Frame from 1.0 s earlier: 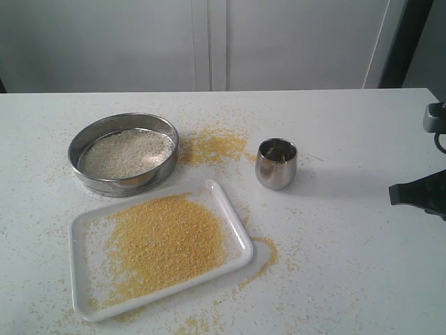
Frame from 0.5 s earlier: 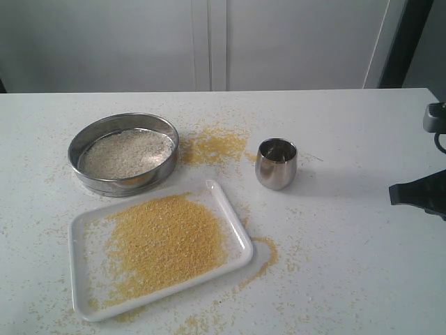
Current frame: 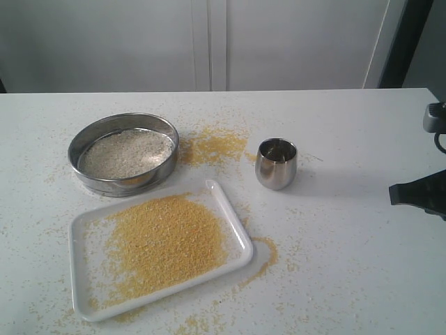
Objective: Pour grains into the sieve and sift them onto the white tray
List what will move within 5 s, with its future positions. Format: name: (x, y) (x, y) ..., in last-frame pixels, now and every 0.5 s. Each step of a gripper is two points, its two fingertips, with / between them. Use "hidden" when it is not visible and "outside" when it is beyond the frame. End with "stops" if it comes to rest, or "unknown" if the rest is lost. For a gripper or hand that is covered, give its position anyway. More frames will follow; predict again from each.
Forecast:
robot's right gripper: (429, 203)/(429, 203) (443, 178)/(443, 178) outside outside outside outside outside outside stops

